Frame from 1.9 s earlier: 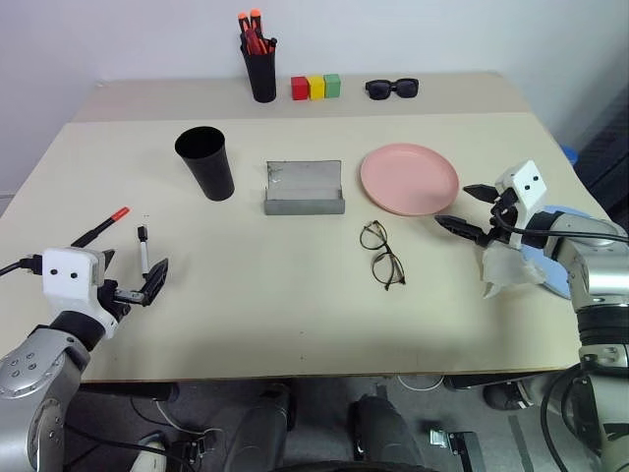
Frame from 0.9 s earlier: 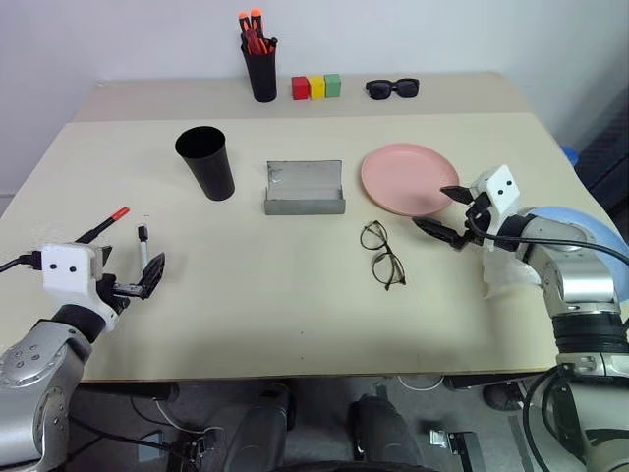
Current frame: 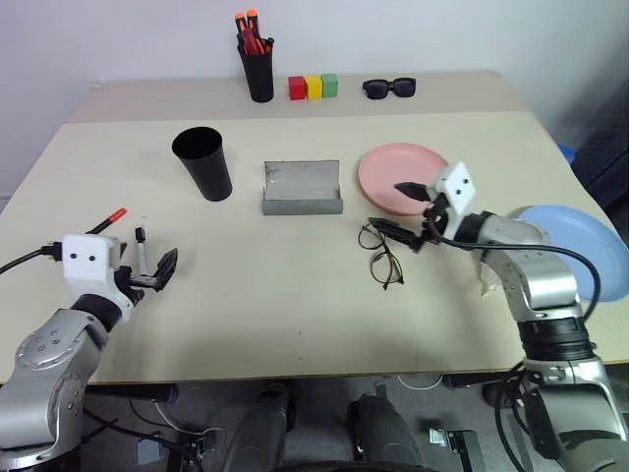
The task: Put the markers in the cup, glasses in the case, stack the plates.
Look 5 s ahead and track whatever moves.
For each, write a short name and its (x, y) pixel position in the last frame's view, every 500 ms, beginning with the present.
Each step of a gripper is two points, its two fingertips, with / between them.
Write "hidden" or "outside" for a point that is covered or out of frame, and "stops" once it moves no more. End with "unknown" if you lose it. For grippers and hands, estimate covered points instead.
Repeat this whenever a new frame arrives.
white marker with black cap: (143, 252) (143, 252) (143, 252) (143, 252) (146, 217) (154, 130) (167, 91) (174, 107) hidden (198, 164) (198, 164)
left gripper: (126, 243)/(177, 249) (124, 236)/(174, 242) (122, 240)/(164, 244) (121, 243)/(154, 245) (135, 213)/(145, 213) (147, 127)/(156, 126) (164, 87)/(171, 85) (166, 103)/(181, 101) (138, 125)/(184, 120) (77, 209)/(115, 186) (46, 232)/(83, 205)
right gripper: (368, 218)/(394, 186) (307, 240)/(328, 199) (297, 243)/(320, 201) (288, 246)/(311, 204) (283, 233)/(310, 194) (282, 198)/(315, 166) (281, 172)/(318, 144) (274, 163)/(312, 134) (271, 167)/(309, 137) (265, 179)/(300, 148) (265, 183)/(300, 152)

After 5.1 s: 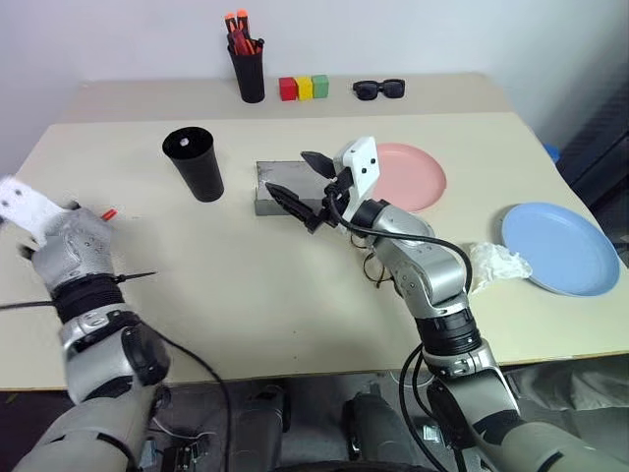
red and black marker: (80, 236) (80, 236) (77, 241) (71, 236) hidden (79, 238) hidden (104, 118) (162, 98) (175, 110) hidden
left gripper: (41, 233)/(79, 206) (49, 234)/(89, 214) (61, 239)/(115, 243) (76, 239)/(97, 238) (73, 228)/(125, 231) (76, 240)/(103, 228) (78, 201)/(86, 198) (108, 132)/(117, 129) (164, 113)/(171, 111) (175, 125)/(185, 123) (173, 127)/(187, 125)
right gripper: (265, 183)/(301, 152) (270, 186)/(305, 155) (270, 188)/(306, 158) (270, 189)/(304, 159) (268, 190)/(303, 160) (266, 192)/(301, 162) (270, 194)/(305, 164) (276, 171)/(314, 145) (282, 134)/(324, 112) (277, 132)/(320, 109) (274, 136)/(316, 112)

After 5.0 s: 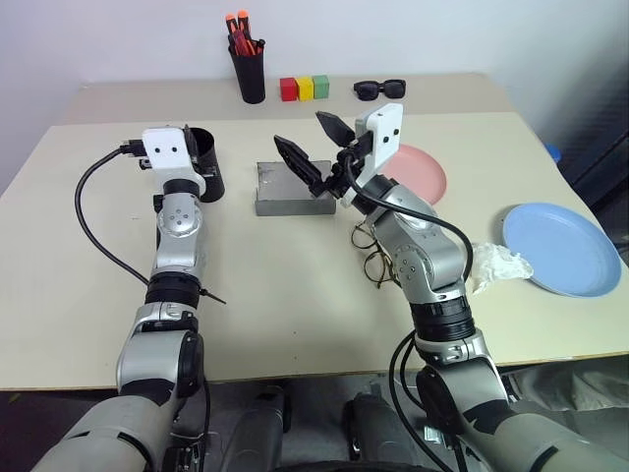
gray glasses case: (295, 189) (295, 189) (295, 189) (297, 194) (285, 238) (283, 253) stops
thin-framed eyeglasses: (374, 254) (374, 254) (374, 254) (374, 254) (378, 254) (379, 254) (379, 254) (383, 252) (386, 252) stops
left gripper: (173, 127)/(187, 125) (216, 139)/(269, 153) (277, 188)/(300, 215) (294, 211)/(302, 219) (278, 261)/(283, 266) (275, 270)/(280, 289) (269, 273)/(277, 301) (263, 277)/(274, 311) (254, 286)/(266, 320) (245, 294)/(259, 329) (254, 291)/(269, 325)
right gripper: (274, 136)/(316, 112) (308, 184)/(337, 143) (336, 252)/(352, 204) (348, 257)/(367, 210) (353, 263)/(371, 221) (363, 259)/(376, 230) (374, 254)/(379, 241) (383, 248)/(384, 244) (384, 248)/(385, 244) stops

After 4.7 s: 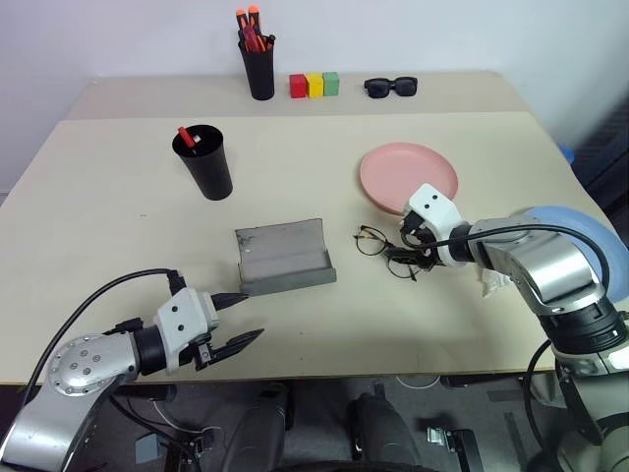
gray glasses case: (283, 258) (283, 258) (283, 258) (283, 258) (283, 258) (283, 258) (283, 258) (284, 263) (287, 272) (289, 277) (292, 280)
thin-framed eyeglasses: (389, 252) (389, 248) (362, 241) (281, 241) (280, 266) (286, 270) (287, 268) (288, 271) (289, 274) hidden hidden
pink plate: (407, 179) (407, 179) (407, 179) (407, 179) (407, 179) (407, 179) (407, 179) (407, 179) (407, 178) (409, 177) (429, 169)
left gripper: (250, 295)/(264, 329) (257, 288)/(272, 322) (243, 283)/(261, 312) (183, 283)/(209, 305) (185, 278)/(211, 301) (209, 245)/(226, 260) (243, 211)/(248, 215) (265, 218)/(269, 223) (272, 234)/(276, 238) (281, 245)/(285, 249) (295, 250)/(298, 254)
right gripper: (384, 254)/(386, 250) (388, 249)/(391, 245) (365, 239)/(368, 235) (284, 237)/(286, 232) (280, 264)/(282, 259) (286, 265)/(290, 245) (312, 259)/(317, 219) (334, 252)/(345, 214) (351, 234)/(364, 204) (377, 218)/(385, 201) (413, 200)/(418, 193)

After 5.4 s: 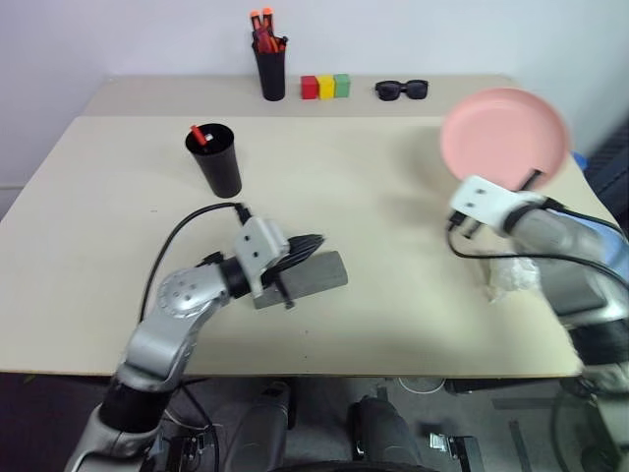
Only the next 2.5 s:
pink plate: (505, 141) (606, 219) (577, 251) (580, 252) (581, 253) (587, 256)
crumpled white tissue: (508, 267) (508, 267) (508, 267) (508, 267) (520, 255) (581, 215)
left gripper: (321, 236)/(324, 239) (381, 248)/(384, 253) (379, 251)/(382, 256) (376, 246)/(379, 251) stops
right gripper: (472, 184)/(478, 175) (559, 253)/(565, 244) (549, 270)/(556, 257) (489, 280)/(517, 253) (510, 262)/(520, 252) (572, 224)/(586, 211)

